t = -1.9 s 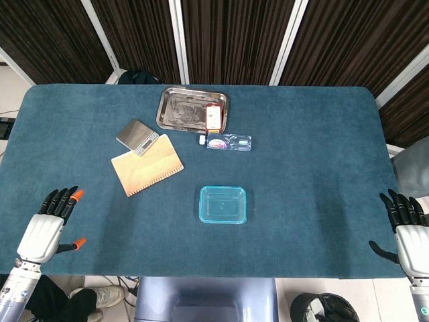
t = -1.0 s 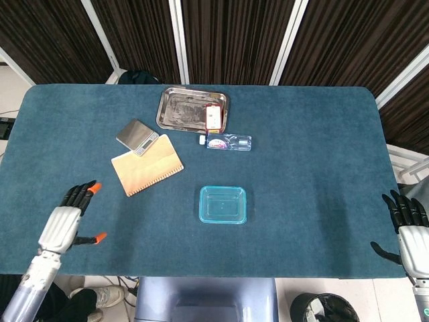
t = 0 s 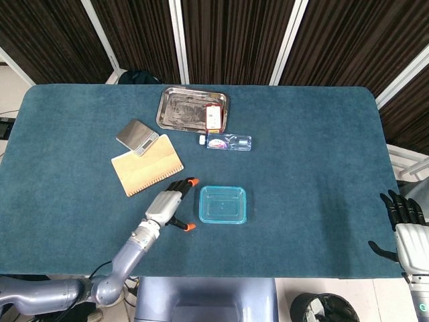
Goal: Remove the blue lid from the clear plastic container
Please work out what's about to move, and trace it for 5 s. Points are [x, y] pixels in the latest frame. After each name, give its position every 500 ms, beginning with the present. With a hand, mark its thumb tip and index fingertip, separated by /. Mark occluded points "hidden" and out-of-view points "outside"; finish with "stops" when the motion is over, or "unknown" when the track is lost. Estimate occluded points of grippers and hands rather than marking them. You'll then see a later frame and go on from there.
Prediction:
blue plastic lid: [223, 205] [223, 205] [224, 205] [225, 205] [227, 210] [237, 217] [242, 222] [245, 222] stops
clear plastic container: [223, 205] [223, 205] [224, 205] [225, 206] [227, 211] [237, 218] [242, 222] [245, 223] stops
left robot hand: [194, 225]/[198, 180] [211, 227]/[215, 182] [218, 224]/[222, 181] [220, 224]/[226, 184] [217, 227]/[230, 189] [225, 232]/[242, 195] [230, 237]/[248, 200] [233, 237]/[250, 200] [235, 236]/[252, 199] stops
right robot hand: [369, 242]/[381, 195] [369, 243]/[381, 195] [368, 243]/[380, 195] [370, 242]/[383, 194] [368, 238]/[380, 190] [351, 237]/[357, 189] [330, 241]/[331, 194] [306, 247]/[304, 200] [288, 248]/[285, 202] [273, 248]/[271, 201] [268, 251]/[267, 205]

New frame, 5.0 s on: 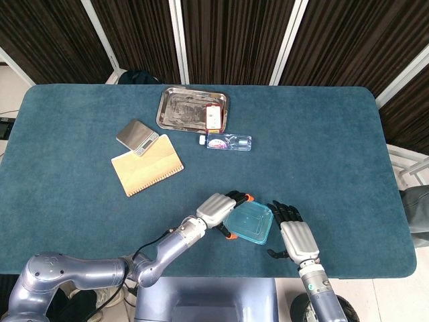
clear plastic container: [248, 222] [249, 223] [249, 224] [250, 225] [251, 225] [250, 225] [249, 224] [249, 225] [249, 226] [252, 230] [253, 229]
left robot hand: [237, 237]/[253, 199] [237, 239]/[254, 201] [239, 240]/[255, 201] [239, 240]/[255, 202] [239, 241]/[256, 203] [238, 240]/[255, 203] [237, 240]/[254, 203] [237, 240]/[254, 204] [237, 241]/[255, 205] [241, 244]/[258, 208] [242, 242]/[258, 206]
right robot hand: [268, 251]/[267, 205] [265, 248]/[266, 202] [265, 249]/[265, 203] [264, 249]/[265, 202] [263, 249]/[266, 202] [261, 248]/[266, 200] [260, 246]/[268, 198] [260, 243]/[270, 195] [260, 238]/[269, 190] [266, 239]/[271, 188] [269, 238]/[271, 191]

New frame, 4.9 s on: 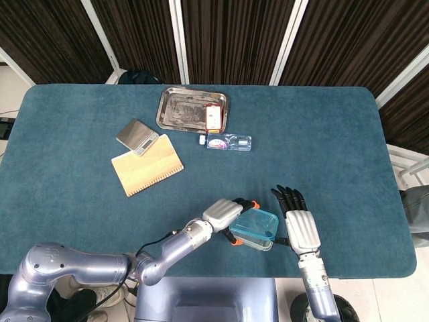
blue plastic lid: [254, 223] [251, 219] [250, 214] [251, 212] [252, 209] [259, 200] [272, 186] [298, 182] [324, 186] [320, 207] [317, 216]
clear plastic container: [253, 229] [250, 225] [248, 225] [247, 226] [246, 227] stops
left robot hand: [243, 243]/[259, 207] [237, 240]/[257, 201] [234, 239]/[254, 198] [230, 238]/[251, 197] [227, 235]/[250, 195] [223, 229]/[245, 187] [218, 219]/[237, 173] [196, 211]/[209, 162] [161, 211]/[167, 160] [126, 226]/[126, 174] [109, 236]/[106, 185]
right robot hand: [269, 239]/[271, 190] [269, 236]/[270, 194] [271, 227]/[270, 210] [272, 221]/[271, 211] [274, 216]/[272, 210] [276, 206]/[274, 201] [286, 192]/[284, 186] [311, 188]/[309, 182] [336, 191]/[334, 186] [333, 198]/[346, 165] [344, 207]/[359, 164]

